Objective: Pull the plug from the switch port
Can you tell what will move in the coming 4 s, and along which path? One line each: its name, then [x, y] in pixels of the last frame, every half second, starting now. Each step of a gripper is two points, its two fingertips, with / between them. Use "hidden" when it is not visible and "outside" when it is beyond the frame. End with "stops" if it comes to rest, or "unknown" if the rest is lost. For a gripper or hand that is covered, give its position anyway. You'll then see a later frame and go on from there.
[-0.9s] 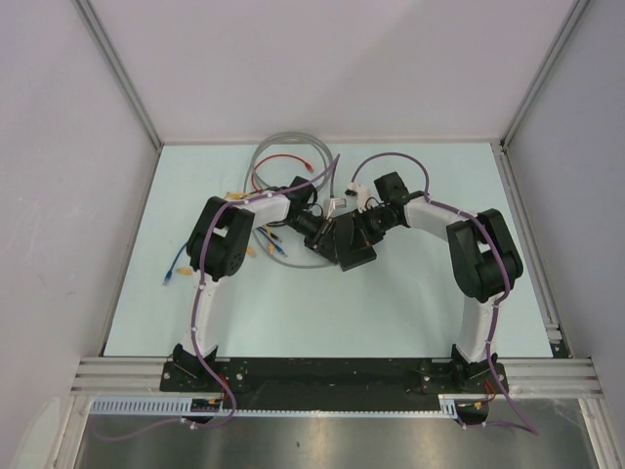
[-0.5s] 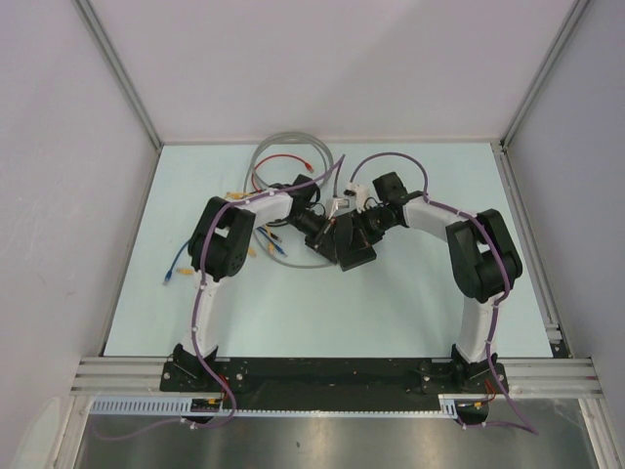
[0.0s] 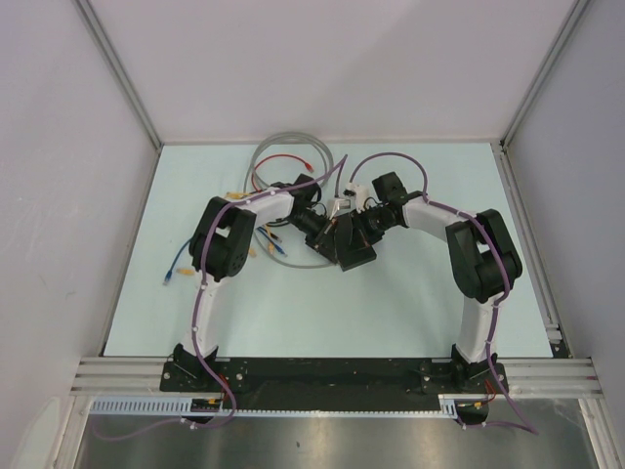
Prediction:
grey coiled network cable: [289, 189] [289, 189] [289, 189] [289, 189] [289, 189] [289, 189] [287, 183] [285, 172] [279, 164]
robot's left gripper: [336, 262]/[336, 262] [335, 262]/[335, 262] [326, 261]/[330, 262] [334, 265]/[336, 264] [339, 264]/[339, 264] [338, 264]/[338, 264] [335, 265]/[335, 265] [311, 269]/[311, 269] [252, 224]/[264, 243]
robot's right gripper: [350, 250]/[350, 250] [350, 250]/[350, 250] [350, 250]/[350, 250] [350, 250]/[350, 250] [350, 250]/[350, 250] [350, 250]/[350, 250] [349, 250]/[349, 250] [349, 250]/[349, 250] [388, 218]/[403, 212]

